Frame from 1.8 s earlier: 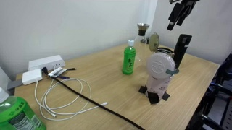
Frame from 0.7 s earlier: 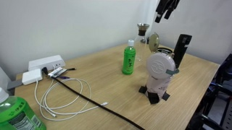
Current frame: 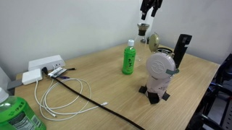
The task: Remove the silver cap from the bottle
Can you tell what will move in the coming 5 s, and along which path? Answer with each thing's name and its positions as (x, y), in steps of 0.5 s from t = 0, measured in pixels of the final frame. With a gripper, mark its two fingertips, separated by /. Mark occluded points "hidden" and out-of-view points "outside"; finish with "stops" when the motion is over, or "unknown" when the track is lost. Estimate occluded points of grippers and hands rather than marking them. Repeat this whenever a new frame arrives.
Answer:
gripper: (152, 17)/(143, 20) (150, 18)/(141, 21) (149, 18)/(140, 21) (150, 19)/(140, 21) (148, 21)/(139, 23) (147, 23)/(138, 24) (147, 22)/(138, 24) (145, 24)/(140, 25) (144, 26)/(141, 26) stops

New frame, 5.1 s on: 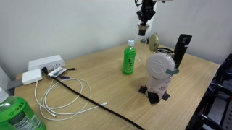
silver cap: (143, 26) (143, 26) (143, 23) (151, 22) (159, 22) (166, 25) (167, 35) (163, 42) (160, 44) (158, 45) hidden
gripper: (143, 27)/(143, 27) (143, 25)/(142, 25) (142, 20)/(142, 20) (144, 16)/(144, 16) (155, 15)/(154, 16) (170, 23)/(169, 23) (167, 33)/(167, 33) (164, 39)/(163, 39) (161, 41)/(160, 41) (158, 45)/(158, 45) (159, 47)/(158, 47)

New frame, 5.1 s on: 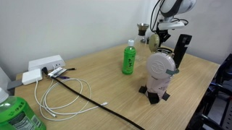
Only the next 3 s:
gripper: (159, 47)/(158, 47) (159, 49)/(159, 49) (159, 52)/(158, 52) (158, 55)/(157, 55) (160, 54)/(155, 54) (163, 50)/(153, 50) (162, 42)/(151, 42)

